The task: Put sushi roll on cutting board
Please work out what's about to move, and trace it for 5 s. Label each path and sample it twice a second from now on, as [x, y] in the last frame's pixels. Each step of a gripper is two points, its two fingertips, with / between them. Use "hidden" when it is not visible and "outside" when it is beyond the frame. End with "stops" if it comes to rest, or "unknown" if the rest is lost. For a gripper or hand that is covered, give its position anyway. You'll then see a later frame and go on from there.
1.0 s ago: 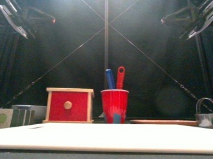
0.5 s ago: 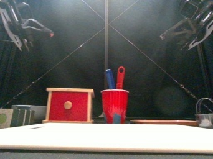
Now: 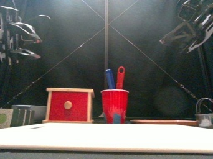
green wooden toy sushi roll: [16, 118] [16, 118] [16, 118] [16, 118] [16, 118] [16, 118] [16, 118] [16, 118] [16, 118] [17, 117] [23, 110]
robot's left gripper: [36, 58]/[37, 38] [28, 78]/[37, 59] [24, 88]/[36, 71] [20, 95]/[34, 80] [37, 79]/[48, 63] [39, 71]/[50, 58] [19, 81]/[37, 69] [9, 93]/[29, 84] [3, 99]/[28, 91] [2, 112]/[27, 107] [10, 110]/[31, 106]
robot's right gripper: [164, 39]/[164, 39] [164, 41]/[164, 41] [164, 42]/[164, 42] [164, 42]/[164, 42] [164, 43]/[164, 43] [164, 43]/[163, 43] [163, 47]/[163, 47] [163, 49]/[163, 49] [163, 51]/[163, 51] [163, 52]/[163, 53] [164, 53]/[164, 53]

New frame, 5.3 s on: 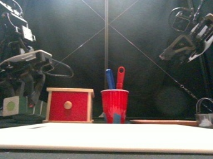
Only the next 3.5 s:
green wooden toy sushi roll: [26, 107] [63, 83] [90, 87] [105, 98] [108, 111] [108, 118] stops
robot's left gripper: [19, 99]/[36, 94] [60, 77]/[66, 62] [88, 84]/[91, 76] [98, 93]/[97, 91] [100, 98]/[98, 95] [102, 95]/[101, 90] [90, 81]/[86, 70] [80, 85]/[76, 72]
robot's right gripper: [164, 53]/[164, 54] [164, 54]/[164, 54] [165, 55]/[165, 55] [165, 59]/[165, 59] [165, 59]/[165, 59] [166, 59]/[166, 60] [166, 63]/[166, 63] [163, 66]/[163, 66]

